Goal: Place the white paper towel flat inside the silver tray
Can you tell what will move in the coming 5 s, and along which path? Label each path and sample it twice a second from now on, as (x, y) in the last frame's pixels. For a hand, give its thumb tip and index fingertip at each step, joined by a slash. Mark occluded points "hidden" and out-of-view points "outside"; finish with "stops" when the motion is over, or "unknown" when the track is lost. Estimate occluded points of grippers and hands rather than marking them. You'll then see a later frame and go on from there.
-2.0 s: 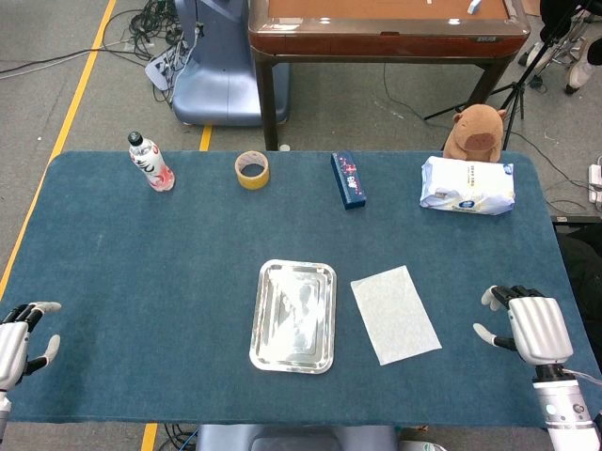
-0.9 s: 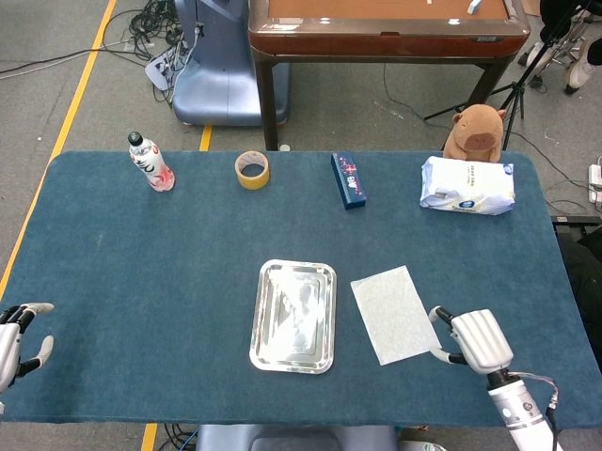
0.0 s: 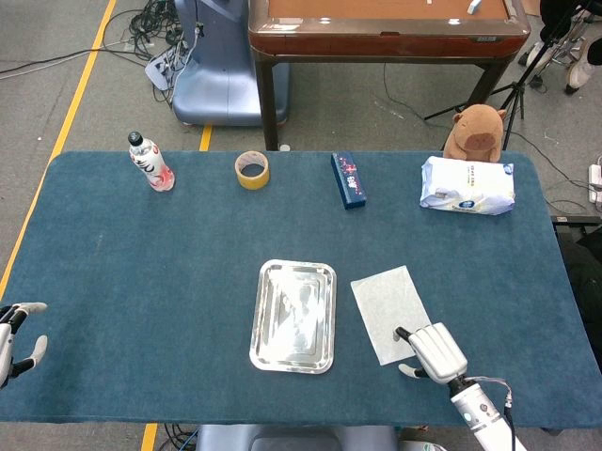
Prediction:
white paper towel: (395, 315) (395, 315) (395, 314) (393, 310) (391, 307) (391, 306) (391, 302) (390, 298) (384, 288) (363, 281) (333, 282)
right robot hand: (400, 366)/(396, 340) (398, 366)/(393, 340) (394, 363)/(391, 339) (391, 357)/(389, 336) (389, 352)/(387, 337) (389, 346)/(385, 337) (392, 336)/(387, 332) (395, 322)/(391, 319) (390, 305)/(386, 300) (369, 294)/(364, 288) (340, 293)/(335, 287)

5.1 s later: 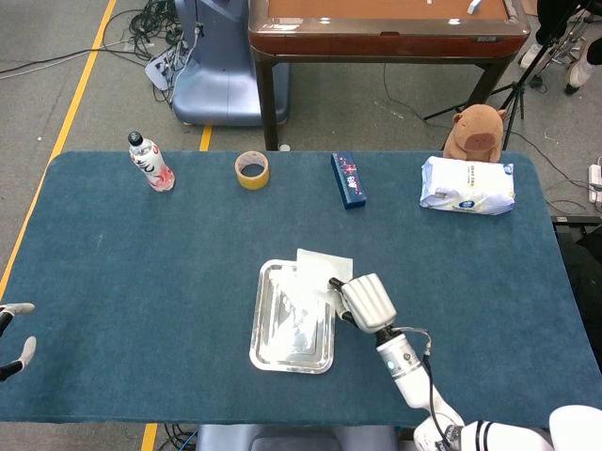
white paper towel: (327, 283) (297, 292) (290, 297) (285, 301) (282, 308) (286, 319) stops
right robot hand: (335, 294)/(329, 288) (315, 303)/(309, 296) (308, 311)/(301, 303) (301, 315)/(294, 306) (296, 322)/(291, 308) (294, 342)/(286, 302) (309, 324)/(297, 292) (315, 296)/(303, 278) (304, 298)/(286, 280) (299, 301)/(280, 283) (298, 304)/(280, 285)

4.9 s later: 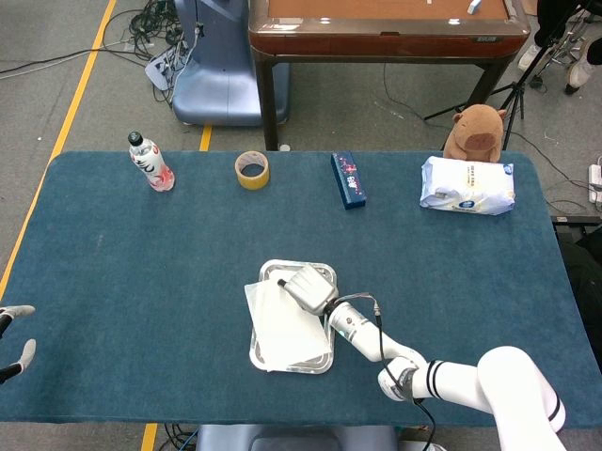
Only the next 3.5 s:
left robot hand: (33, 340)/(35, 309) (33, 340)/(34, 309) (33, 340)/(34, 309) (36, 340)/(37, 309) (37, 340)/(38, 309) (37, 340)/(38, 309) (46, 340)/(49, 310) (53, 340)/(56, 309)
right robot hand: (297, 304)/(279, 286) (303, 303)/(285, 284) (310, 301)/(293, 282) (317, 301)/(301, 283) (318, 301)/(301, 281) (339, 291)/(319, 263) (405, 297)/(392, 270) (442, 306)/(439, 288)

